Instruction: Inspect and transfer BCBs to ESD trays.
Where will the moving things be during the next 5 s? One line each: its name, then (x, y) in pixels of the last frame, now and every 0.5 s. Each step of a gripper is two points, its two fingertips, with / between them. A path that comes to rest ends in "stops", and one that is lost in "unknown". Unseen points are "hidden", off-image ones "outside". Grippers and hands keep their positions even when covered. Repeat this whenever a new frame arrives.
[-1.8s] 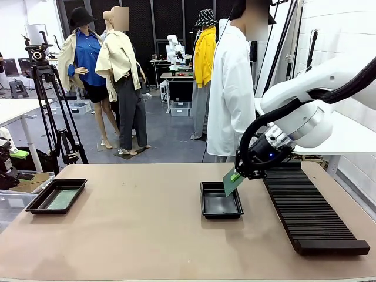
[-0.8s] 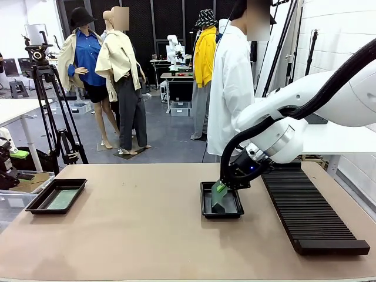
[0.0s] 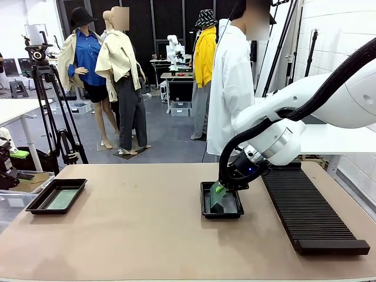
green circuit board: (218, 194) (219, 194) (219, 198) (220, 202) stops
robot's left gripper: (27, 157)/(33, 178) (27, 157)/(33, 178) (27, 157)/(33, 178) (27, 157)/(33, 178) (27, 157)/(33, 178) (27, 157)/(33, 178) (27, 157)/(33, 178) (29, 157)/(35, 178) (54, 152)/(59, 174) (93, 144)/(90, 166) (135, 150)/(123, 170)
robot's right gripper: (218, 192)/(217, 192) (218, 192)/(218, 191) (226, 196)/(217, 191) (234, 193)/(214, 183) (237, 194)/(215, 184) (237, 194)/(215, 184) (237, 194)/(215, 184) (238, 194)/(216, 183) (254, 181)/(234, 167) (277, 174)/(260, 156) (295, 168)/(282, 147)

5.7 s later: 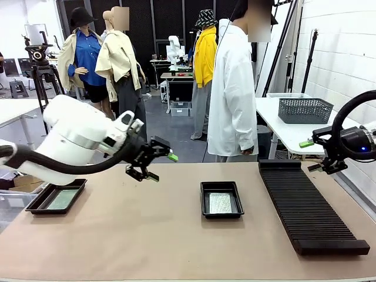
robot's left gripper: (177, 160)/(159, 178) (200, 175)/(180, 189) (214, 189)/(191, 200) (216, 188)/(193, 197) (213, 192)/(191, 199) (216, 198)/(193, 204) (216, 198)/(193, 203) (216, 198)/(193, 203) (213, 198)/(199, 201) (207, 201)/(203, 202) (205, 201)/(204, 201)
robot's right gripper: (308, 170)/(300, 147) (312, 170)/(307, 147) (317, 168)/(314, 145) stops

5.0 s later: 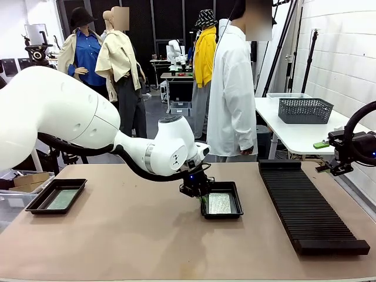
green circuit board: (220, 203) (215, 202) (202, 197) (185, 199) (169, 199) (148, 199) (125, 199) (110, 199) (106, 201) stops
black plastic tray: (221, 200) (215, 198) (201, 194) (182, 195) (164, 194) (143, 195) (120, 195) (105, 195) (101, 197) stops
robot's left gripper: (205, 201)/(204, 201) (205, 200)/(204, 200) (186, 193)/(186, 193) (166, 194)/(165, 194) (151, 193)/(150, 194) (129, 193)/(128, 193) (106, 192)/(106, 192) (88, 193)/(87, 193) (86, 196)/(86, 196) (91, 193)/(84, 194) (96, 187)/(79, 191)

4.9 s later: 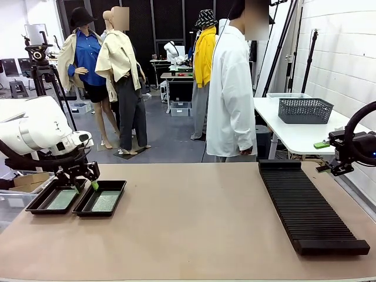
robot's left gripper: (95, 188)/(80, 192) (97, 185)/(75, 190) (97, 185)/(75, 190) (97, 185)/(75, 190) (98, 185)/(75, 190) (93, 157)/(73, 168) (64, 136)/(50, 155) (42, 126)/(37, 150) (33, 134)/(33, 158) (33, 143)/(35, 167) (34, 147)/(35, 170)

